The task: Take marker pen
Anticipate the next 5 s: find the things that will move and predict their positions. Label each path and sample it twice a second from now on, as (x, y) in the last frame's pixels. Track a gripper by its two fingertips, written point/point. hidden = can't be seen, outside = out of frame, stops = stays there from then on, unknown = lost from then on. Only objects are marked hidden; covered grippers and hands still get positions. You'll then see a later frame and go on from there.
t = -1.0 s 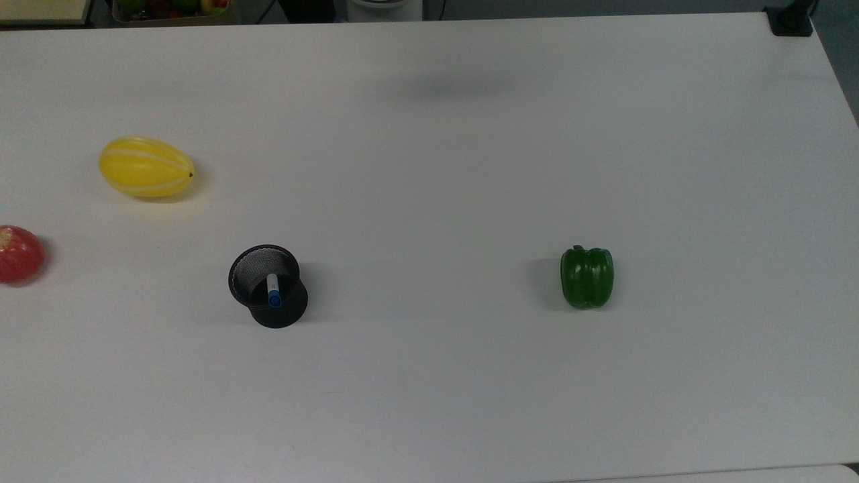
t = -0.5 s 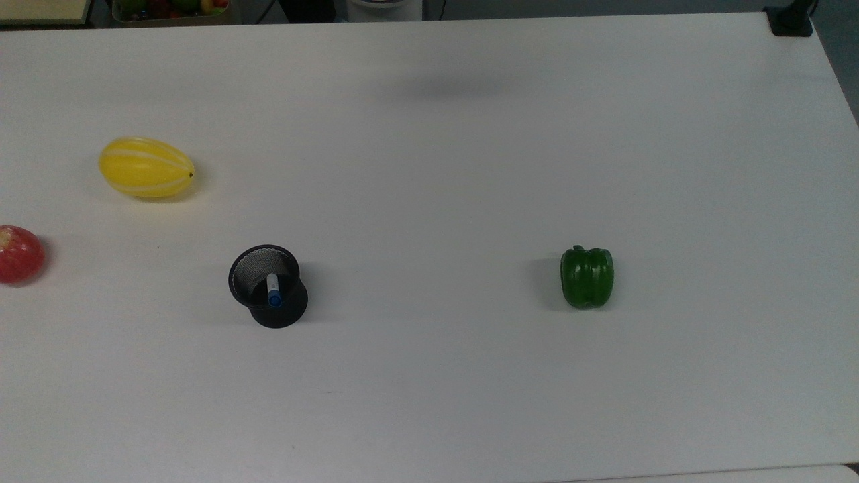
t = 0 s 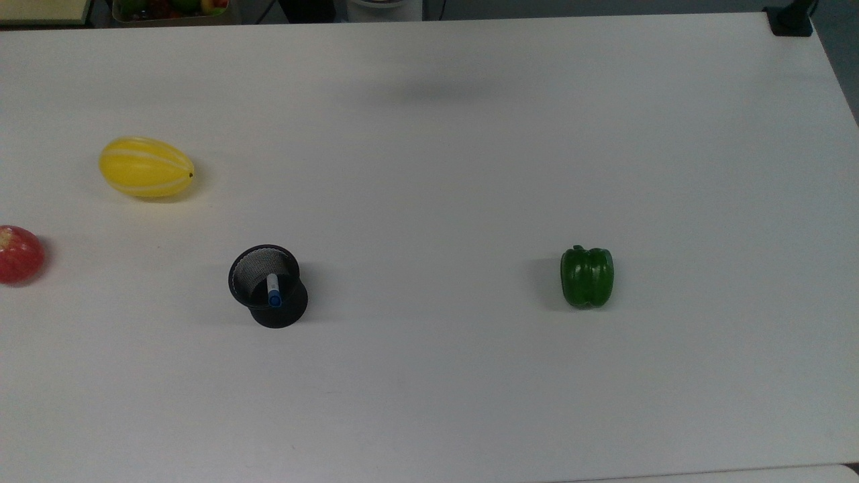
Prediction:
white marker pen with blue cap: (274, 288) (274, 288) (274, 288) (274, 288) (274, 288) (274, 288) (273, 289) (270, 290) (262, 285) (245, 263) (243, 252)
gripper: outside (255, 71)/(332, 70) (237, 144)/(314, 146) (232, 229)/(306, 231) (237, 286)/(307, 287) (254, 304)/(293, 305) (261, 306)/(284, 306) (262, 306)/(275, 306) (252, 303)/(266, 304) (224, 270)/(240, 272) (218, 256)/(234, 258)

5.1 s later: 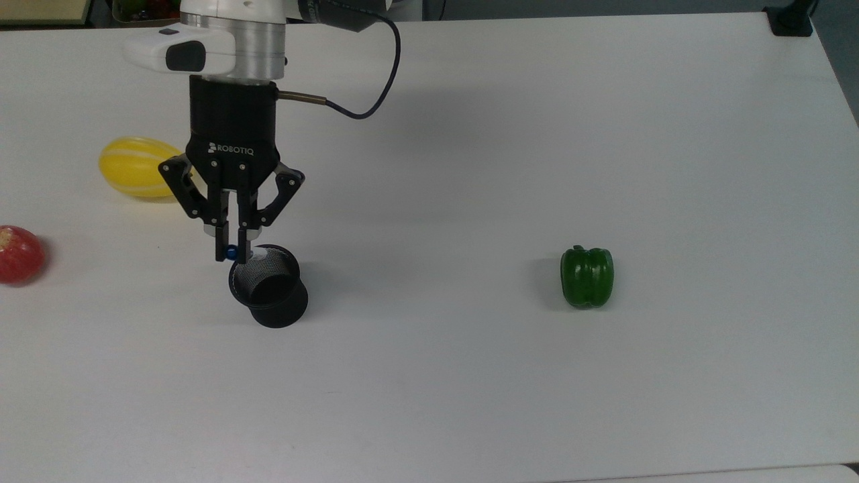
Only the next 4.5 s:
white marker pen with blue cap: (246, 252) (307, 198) (379, 154) (416, 140) (427, 154) (433, 170) (424, 179) (389, 183) (361, 185) (366, 185)
gripper: (225, 256)/(241, 258) (287, 212)/(302, 212) (377, 167)/(389, 166) (415, 152)/(427, 151) (425, 184)/(436, 182) (434, 194)/(445, 193) (428, 194)/(452, 193) (410, 191)/(469, 189) (401, 170)/(464, 169) (340, 70)/(412, 70)

